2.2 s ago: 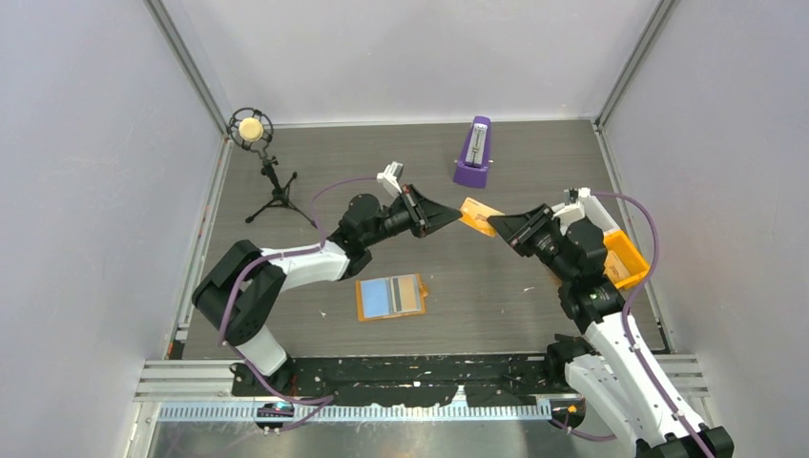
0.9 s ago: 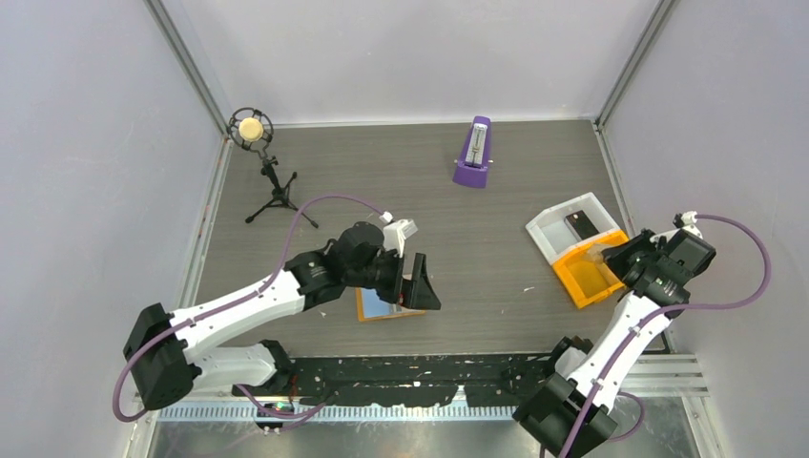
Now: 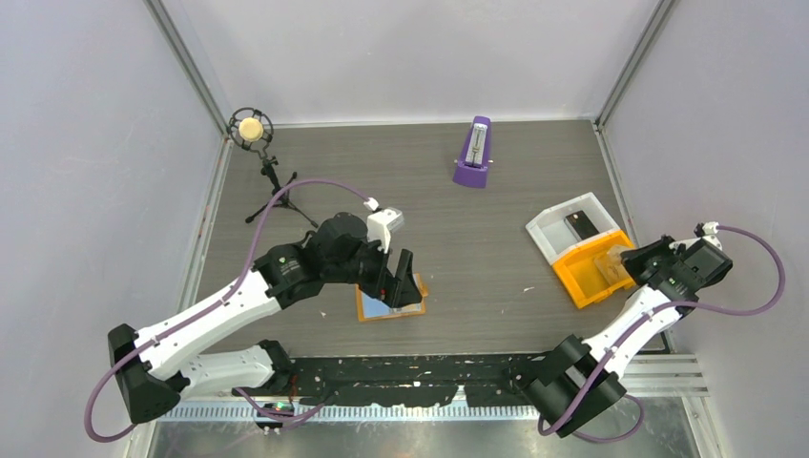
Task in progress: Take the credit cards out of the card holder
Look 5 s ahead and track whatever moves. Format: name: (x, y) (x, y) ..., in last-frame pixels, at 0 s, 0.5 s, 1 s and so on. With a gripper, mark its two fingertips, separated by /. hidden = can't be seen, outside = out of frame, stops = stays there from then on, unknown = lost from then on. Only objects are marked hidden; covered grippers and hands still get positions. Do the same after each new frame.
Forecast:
robot's left gripper: (395, 281)/(421, 297) (383, 275)/(412, 293) (378, 273)/(407, 291) (377, 273)/(407, 291) (376, 271)/(405, 289) (375, 271)/(405, 288) (375, 271)/(405, 288) (375, 270)/(405, 287) (373, 269)/(404, 286) (366, 269)/(398, 279) (356, 288)/(382, 289)
robot's right gripper: (625, 254)/(625, 255) (626, 254)/(626, 255) (624, 257)/(624, 258) (624, 256)/(626, 258) (628, 258)/(629, 260) (630, 259)/(631, 260) (632, 260)/(632, 260) (635, 261)/(638, 266) (635, 247)/(638, 253) (554, 217)/(562, 221) (463, 277)/(477, 279)

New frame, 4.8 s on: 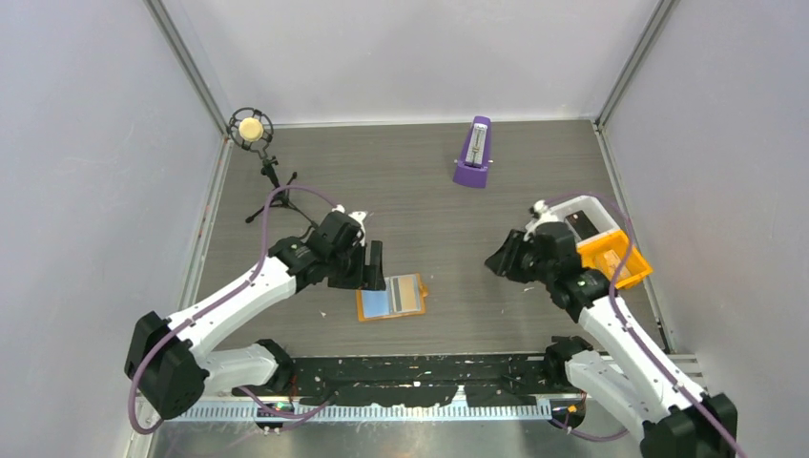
robot's left gripper: (357, 284)/(384, 286) (349, 289)/(375, 288) (352, 283)/(376, 281) (368, 287)/(388, 285) (378, 288)/(389, 286) (386, 289)/(390, 289) (386, 293)/(389, 293) stops
robot's right gripper: (487, 261)/(497, 264) (420, 282)/(435, 282) (388, 282)/(405, 281) (397, 287)/(413, 287) (404, 290)/(419, 290) (405, 290)/(416, 290) (405, 290)/(416, 290) (405, 292)/(415, 292) (403, 290)/(411, 290) (405, 287)/(410, 287) (410, 289)/(418, 289)

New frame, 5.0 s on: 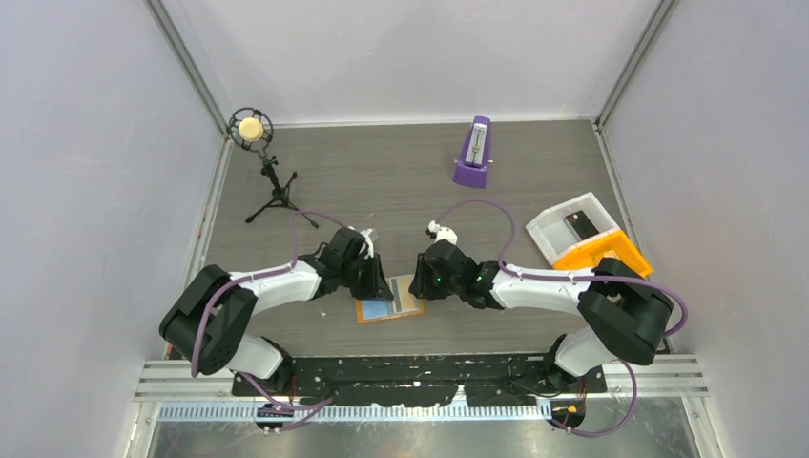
gold credit card: (404, 294) (404, 294) (404, 294) (403, 292) (397, 290) (391, 291) (388, 292) (385, 293) (383, 294) (379, 297) (374, 300)
robot's left gripper: (390, 296)/(392, 296) (390, 295)/(391, 294) (388, 296)/(389, 295) (388, 297)/(389, 296) (388, 297)/(389, 296) (386, 295)/(387, 295) (383, 293)/(384, 293) (358, 277)/(359, 277) (351, 281)/(352, 280) stops
robot's right gripper: (410, 289)/(418, 289) (410, 291)/(417, 291) (408, 293)/(415, 292) (404, 289)/(411, 289) (397, 289)/(403, 289) (396, 291)/(402, 291) (392, 289)/(399, 288) (383, 288)/(391, 287) (380, 293)/(389, 292) (369, 294)/(385, 291) (388, 288)/(405, 285)

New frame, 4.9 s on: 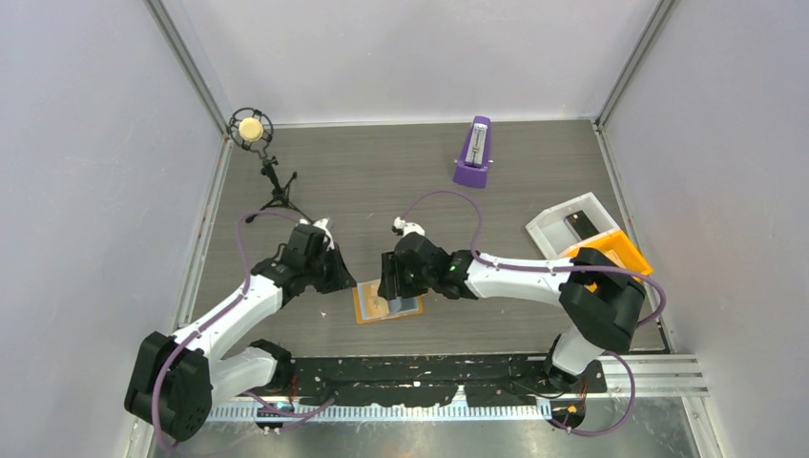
orange card holder: (388, 299) (388, 299) (388, 299) (388, 299) (388, 299) (388, 299) (388, 299) (390, 299) (400, 295) (412, 289) (411, 287)
gold credit card: (374, 300) (374, 300) (375, 300) (375, 300) (375, 300) (375, 300) (377, 298) (385, 297) (395, 294) (405, 288) (411, 282)
robot's right gripper: (379, 293)/(397, 290) (386, 282)/(395, 280) (381, 293)/(389, 292) (381, 295)/(388, 294) (382, 295)/(388, 295) (379, 297)/(385, 296) (384, 295)/(385, 295) (394, 291)/(394, 291) (402, 288)/(402, 288) (411, 288)/(411, 288) (420, 273)/(420, 273)

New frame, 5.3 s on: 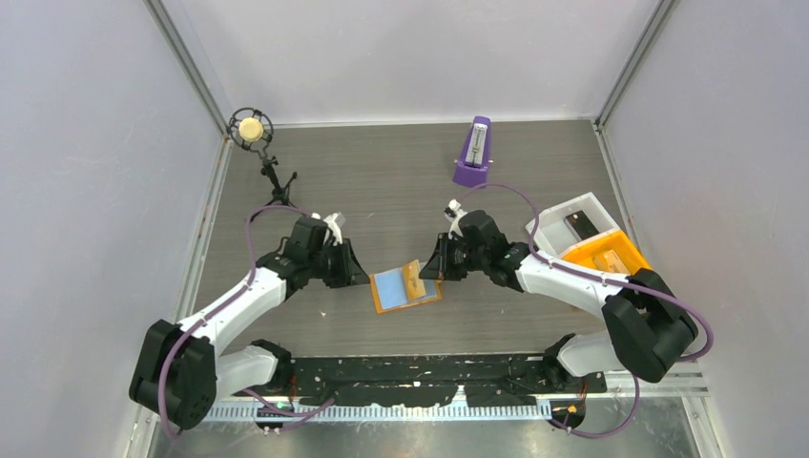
gold credit card: (413, 280) (421, 281) (416, 289) (417, 290) (422, 279) (425, 266) (426, 253) (427, 241) (429, 239) (433, 237) (477, 210)
robot's left gripper: (365, 280)/(369, 279) (375, 275)/(385, 272) (392, 282)/(402, 281) (405, 281)/(406, 280) (411, 271)/(411, 271) (409, 247)/(410, 246) (411, 236)/(411, 236) (413, 235)/(413, 235) (412, 233)/(412, 233) (409, 239)/(412, 234) (391, 253)/(410, 242)
robot's right gripper: (421, 276)/(421, 276) (426, 277)/(426, 276) (421, 281)/(422, 281) (424, 286)/(424, 286) (425, 267)/(434, 265) (447, 243)/(457, 248) (442, 245)/(446, 248) (436, 247)/(438, 249) (440, 248)/(442, 250) (446, 244)/(447, 244) (486, 207)/(486, 207)

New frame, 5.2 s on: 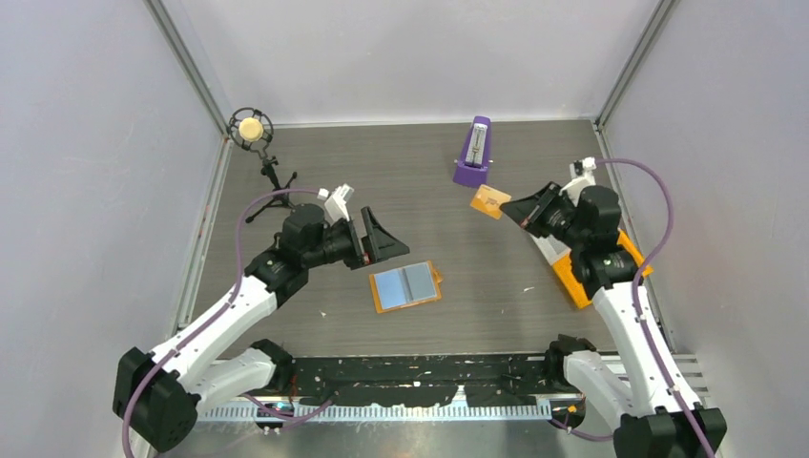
gold credit card: (490, 201) (561, 212) (590, 236) (608, 252) (608, 256) (611, 260) (612, 262) stops
robot's left gripper: (387, 256)/(408, 248) (365, 282)/(391, 287) (340, 289)/(369, 300) (331, 286)/(364, 294) (330, 285)/(364, 291) (333, 284)/(367, 290) (335, 284)/(369, 289) (338, 284)/(372, 287) (340, 281)/(374, 283) stops
robot's right gripper: (503, 206)/(503, 206) (570, 217)/(570, 217) (592, 240)/(592, 240) (614, 249)/(614, 249) (613, 250)/(613, 250) (620, 250)/(621, 251) (627, 248)/(627, 248) (628, 247)/(629, 247) (628, 245)/(628, 245) (624, 249)/(624, 249) (624, 251)/(625, 252)

